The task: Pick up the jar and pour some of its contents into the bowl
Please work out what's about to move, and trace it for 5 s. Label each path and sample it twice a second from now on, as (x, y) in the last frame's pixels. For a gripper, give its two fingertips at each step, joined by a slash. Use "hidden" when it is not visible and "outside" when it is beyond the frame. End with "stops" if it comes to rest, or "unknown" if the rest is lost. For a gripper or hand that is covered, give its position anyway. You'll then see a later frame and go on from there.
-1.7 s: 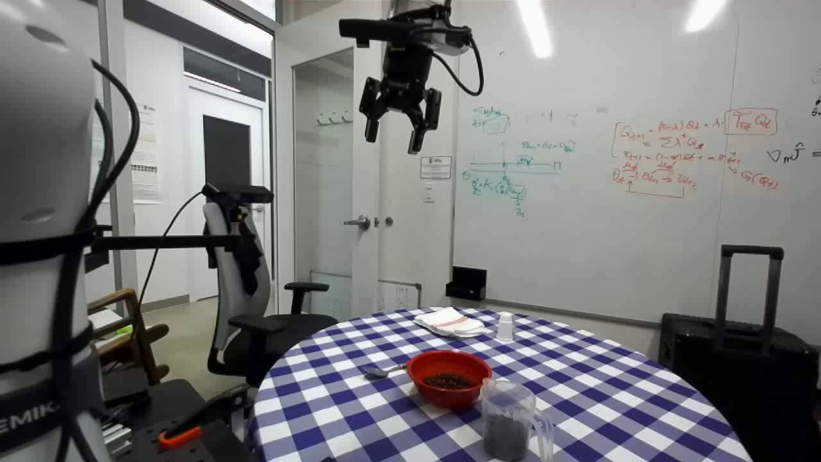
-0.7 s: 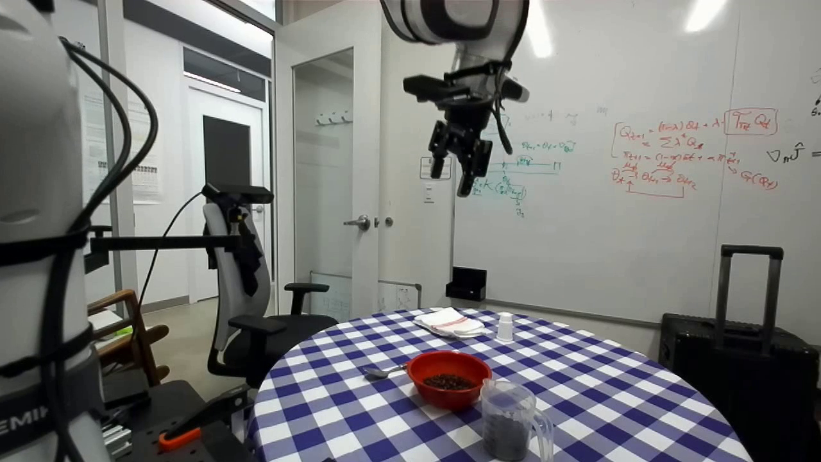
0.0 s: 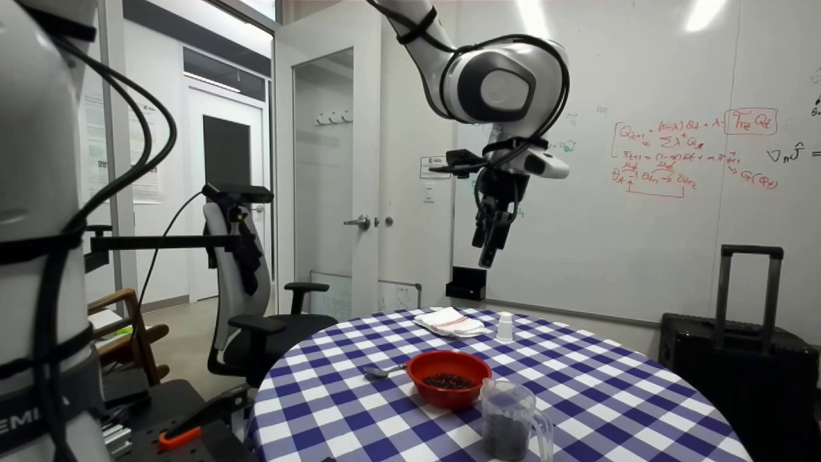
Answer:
gripper: (484, 268)/(477, 250) (449, 316)/(464, 300) (418, 352)/(457, 340) (455, 357)/(505, 345) (486, 367)/(539, 353) (492, 384)/(543, 368) (502, 391)/(548, 373) (504, 404)/(548, 386) (503, 419)/(547, 402) (522, 429)/(543, 421) (528, 429)/(541, 424)

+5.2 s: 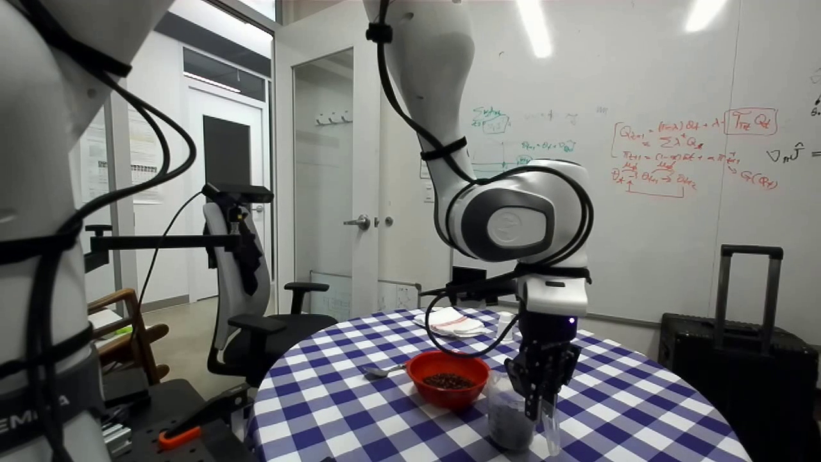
clear measuring jar with dark contents: (517, 411) (515, 360) (502, 324) (491, 334) (489, 338) (496, 331) (519, 324) (521, 311) (519, 302) (503, 304) (484, 300)
gripper: (534, 420)/(546, 414) (538, 361)/(545, 356) (522, 310)/(529, 307) (506, 323)/(512, 321) (513, 321)/(520, 321) (510, 304)/(519, 307) (536, 300)/(544, 302) (534, 283)/(542, 287) (529, 269)/(536, 272) (513, 270)/(522, 273) (483, 269)/(493, 272)

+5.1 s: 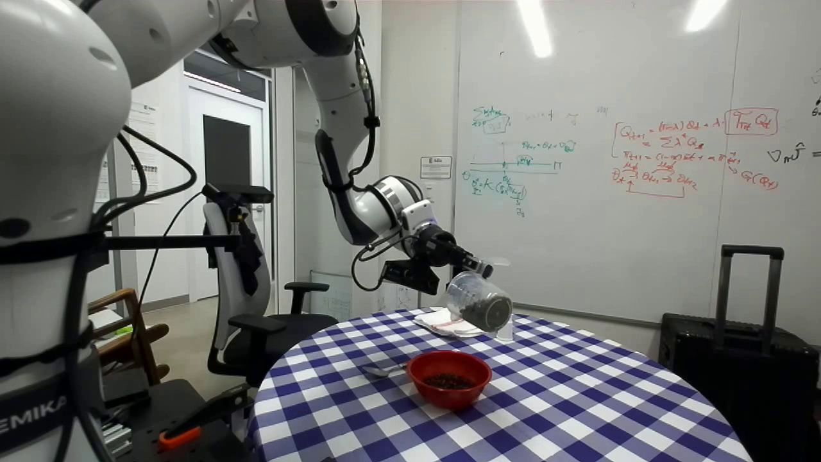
clear measuring jar with dark contents: (478, 299) (489, 285) (498, 273) (497, 277) (500, 289) (502, 289) (503, 290) (504, 290) (501, 293) (500, 298) (508, 307)
gripper: (482, 266)/(492, 270) (492, 251)/(502, 256) (498, 240)/(507, 245) (498, 244)/(506, 250) (501, 257)/(509, 263) (508, 257)/(514, 264) (507, 259)/(514, 266) (506, 261)/(513, 268) (506, 263)/(512, 270) (507, 268)/(514, 275) (525, 273)/(532, 279)

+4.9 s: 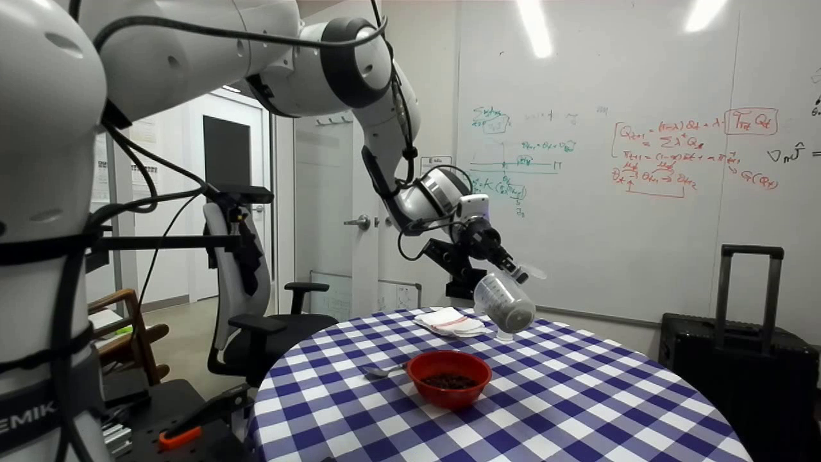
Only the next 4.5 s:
clear measuring jar with dark contents: (505, 302) (517, 323) (525, 343) (523, 368) (512, 394) (498, 408) (484, 423) (479, 428) stops
gripper: (519, 271)/(526, 277) (537, 296)/(544, 300) (548, 326)/(557, 326) (538, 368)/(550, 364) (519, 405)/(534, 400) (500, 423)/(516, 419) (491, 436)/(509, 433) (477, 440)/(510, 436) (471, 425)/(529, 414) (476, 367)/(523, 346)

